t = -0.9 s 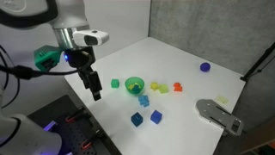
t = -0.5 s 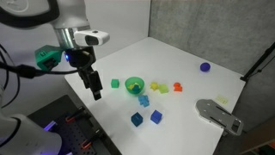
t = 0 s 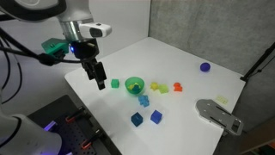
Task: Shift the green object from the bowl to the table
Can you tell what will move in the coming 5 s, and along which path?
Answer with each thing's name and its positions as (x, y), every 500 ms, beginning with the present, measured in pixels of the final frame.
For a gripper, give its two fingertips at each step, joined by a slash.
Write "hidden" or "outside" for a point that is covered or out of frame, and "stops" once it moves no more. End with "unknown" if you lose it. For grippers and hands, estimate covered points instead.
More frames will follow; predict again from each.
dark teal toy: (136, 89) (136, 89) (136, 89) (136, 89) (136, 89) (136, 89) (136, 89) (136, 89) (136, 88) (139, 83) (147, 86)
gripper: (102, 90)/(92, 81) (110, 79)/(101, 71) (121, 75)/(112, 67) (130, 77)/(122, 69) (135, 83)/(127, 76) (138, 86)/(130, 81) (139, 87)/(130, 83) (139, 87)/(134, 85) (138, 87)/(137, 86) (140, 81)/(139, 81) (150, 80)/(149, 79)

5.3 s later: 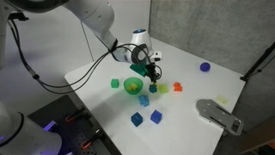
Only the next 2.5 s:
dark teal toy: (153, 88) (160, 96) stops
gripper: (155, 83)/(153, 82) (154, 81)/(147, 77) (146, 72)/(137, 66) (139, 67)/(129, 60) (131, 63)/(120, 57) (123, 55)/(111, 49)

